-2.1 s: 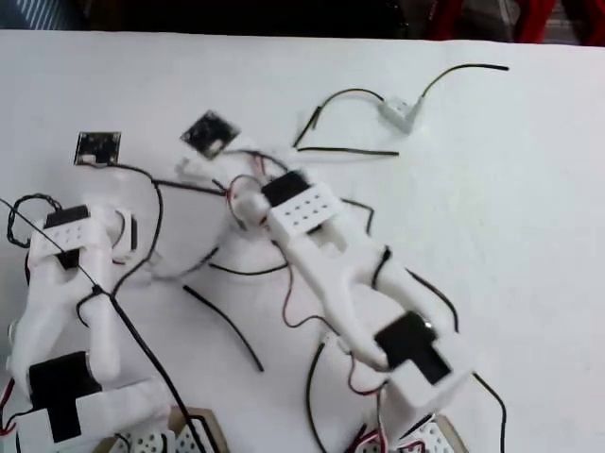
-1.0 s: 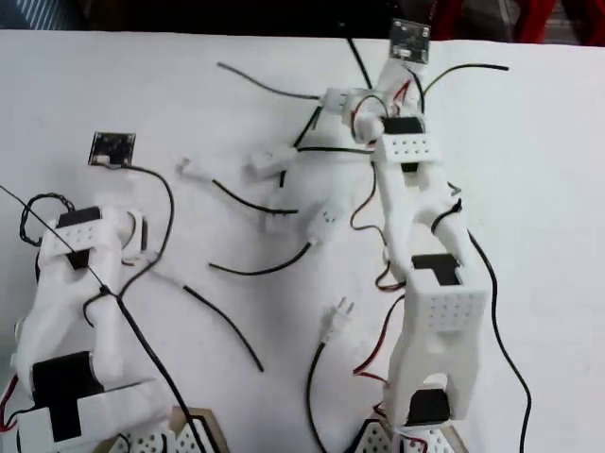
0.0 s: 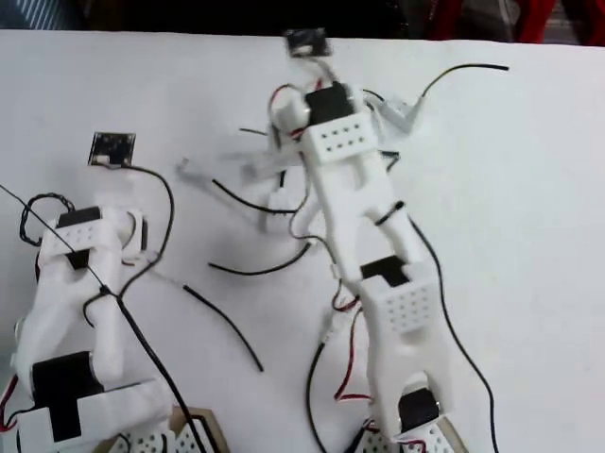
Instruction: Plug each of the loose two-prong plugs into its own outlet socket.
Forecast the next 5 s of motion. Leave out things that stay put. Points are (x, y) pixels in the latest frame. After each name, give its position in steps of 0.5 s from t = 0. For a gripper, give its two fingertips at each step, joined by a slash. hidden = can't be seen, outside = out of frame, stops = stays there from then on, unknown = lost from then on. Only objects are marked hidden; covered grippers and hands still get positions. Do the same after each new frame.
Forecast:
white outlet socket with black cord: (274, 160) (274, 160) (274, 160) (274, 160) (274, 160) (274, 160) (278, 157) (279, 151) (260, 157) (251, 188) (251, 253)
left gripper: (125, 240)/(137, 239) (126, 223)/(138, 223) (127, 206)/(139, 207) (144, 170)/(166, 175) (213, 161)/(235, 176) (259, 155)/(279, 179) (266, 152)/(281, 176) (264, 149)/(277, 169) (248, 152)/(261, 172) (237, 183)/(251, 203) (236, 247)/(251, 267)
right gripper: (284, 151)/(307, 143) (293, 153)/(317, 146) (302, 155)/(326, 149) (332, 157)/(356, 153) (361, 169)/(386, 168) (380, 176)/(404, 176) stops

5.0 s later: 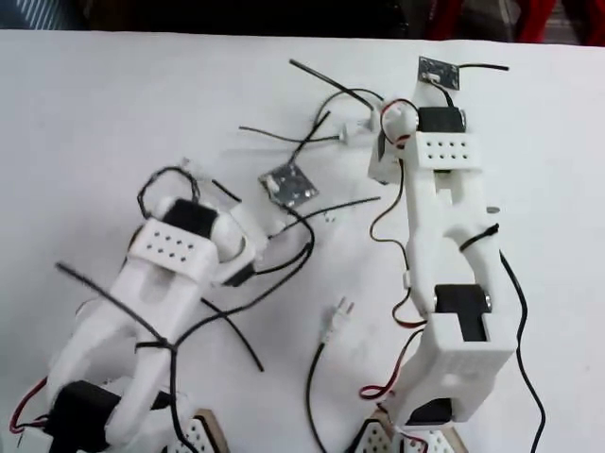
white outlet socket with black cord: (251, 253) (258, 289) (264, 312) stops
white two-prong plug with curved black cord: (168, 273) (168, 273) (168, 273) (168, 273) (168, 273) (168, 273) (168, 273) (229, 248) (326, 228) (405, 228) (411, 250)
left gripper: (236, 247)/(251, 267) (227, 257)/(249, 278) (213, 262)/(240, 283) (166, 264)/(191, 275) (119, 265)/(142, 266) (91, 266)/(112, 261) stops
right gripper: (381, 176)/(406, 176) (382, 183)/(406, 182) (382, 188)/(406, 185) (307, 230)/(329, 221) (233, 273)/(252, 256) (180, 295)/(197, 275) (174, 284)/(183, 273) (233, 258)/(243, 246) (332, 238)/(343, 227) (414, 235)/(425, 226) (410, 216)/(425, 206)

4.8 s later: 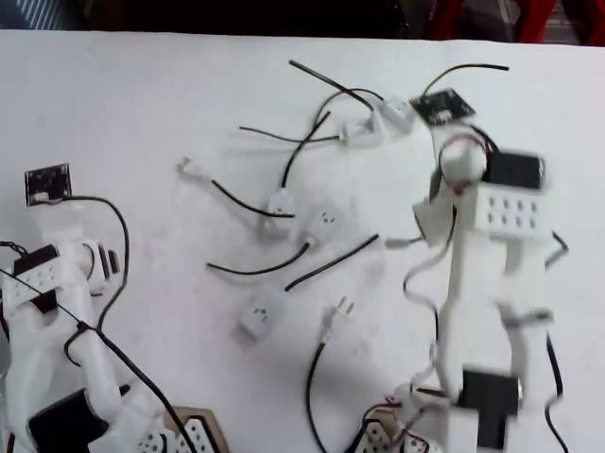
white two-prong plug with curved black cord: (414, 243) (406, 262) (406, 262) (406, 262) (397, 239) (387, 187) (382, 138) (380, 126) (389, 185) (398, 239) (414, 266)
right gripper: (425, 245)/(437, 236) (387, 172)/(408, 160) (390, 209)/(412, 199) (393, 246)/(415, 237) (385, 243)/(405, 236) (378, 184)/(395, 183) (376, 121)/(392, 126) (375, 104)/(391, 110) (380, 170)/(397, 171) (388, 230)/(405, 227) (405, 265)/(421, 261)

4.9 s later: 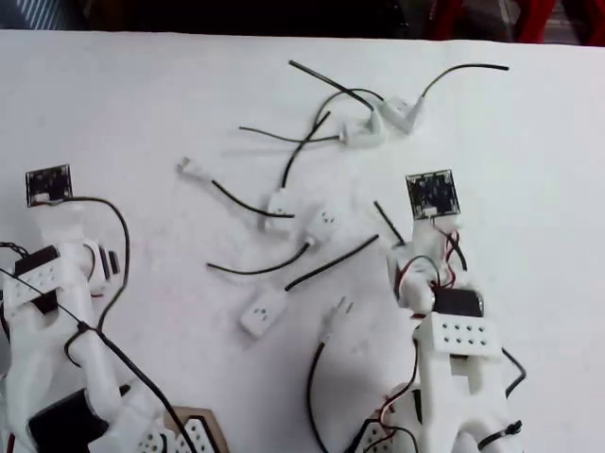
white two-prong plug with curved black cord: (410, 264) (427, 274) (429, 286) (433, 297) (435, 293) (435, 285) (436, 278) (421, 269) (385, 258) (348, 247) (302, 255)
left gripper: (93, 268)/(114, 263) (93, 268)/(114, 263) (93, 268)/(114, 263) (93, 268)/(114, 263) (93, 268)/(114, 263) (93, 268)/(114, 263) (93, 268)/(114, 263) (93, 268)/(114, 263) (93, 268)/(114, 263) (93, 268)/(114, 263) (130, 231)/(159, 232)
right gripper: (402, 262)/(418, 259) (416, 277)/(432, 273) (421, 294)/(437, 291) (425, 310)/(441, 307) (426, 310)/(443, 307) (426, 299)/(443, 297) (427, 289)/(444, 287) (413, 278)/(430, 276) (377, 267)/(393, 263) (340, 256)/(356, 250) (293, 263)/(310, 254)

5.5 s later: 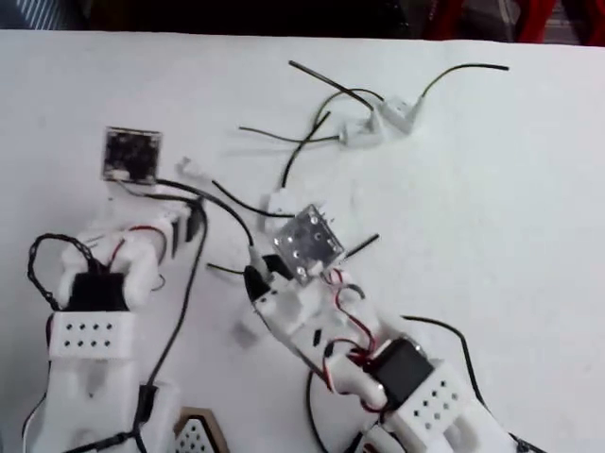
white outlet socket with black cord: (264, 312) (264, 312) (264, 312) (264, 312) (264, 312) (262, 309) (257, 301) (255, 298) (255, 297) (254, 297) (252, 291)
white two-prong plug with curved black cord: (259, 262) (264, 272) (288, 269) (343, 227) (391, 199) stops
left gripper: (165, 197)/(201, 202) (227, 235)/(260, 248) (237, 270)/(265, 285) (229, 285)/(257, 303) (252, 316)/(276, 344) (251, 307)/(275, 338) (240, 290)/(263, 319) (236, 284)/(258, 312) (234, 282)/(256, 310) (232, 280)/(254, 308) (235, 272)/(256, 303)
right gripper: (249, 269)/(267, 257) (252, 277)/(270, 264) (272, 270)/(290, 256) (328, 223)/(346, 215) (380, 186)/(397, 187) stops

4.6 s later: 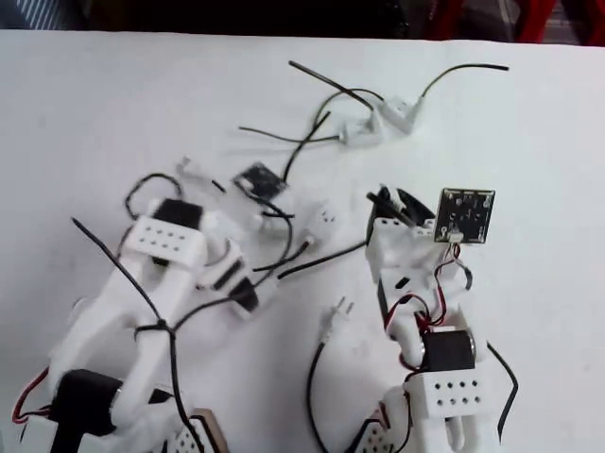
white outlet socket with black cord: (254, 296) (251, 288) (248, 282) (247, 282) (246, 282) (266, 279) (271, 278) stops
white two-prong plug with curved black cord: (393, 201) (393, 201) (393, 201) (393, 201) (393, 201) (393, 201) (393, 201) (355, 221) (294, 249) (277, 256) (273, 257)
white outlet socket with curved cord: (322, 222) (322, 220) (322, 219) (322, 218) (321, 217) (318, 209) stops
left gripper: (232, 279)/(253, 308) (236, 270)/(258, 301) (240, 263)/(259, 296) (237, 264)/(251, 298) (235, 265)/(242, 300) (256, 267)/(266, 300) (262, 257)/(283, 286) (196, 238)/(230, 250) (149, 237)/(185, 236) (144, 247)/(178, 245) (146, 258)/(179, 257)
right gripper: (382, 186)/(399, 190) (382, 186)/(399, 190) (382, 186)/(399, 190) (382, 186)/(399, 190) (382, 186)/(399, 190) (382, 186)/(399, 190) (382, 186)/(399, 190) (340, 212)/(358, 206) (280, 249)/(297, 238) (266, 261)/(282, 249) (264, 266)/(279, 254)

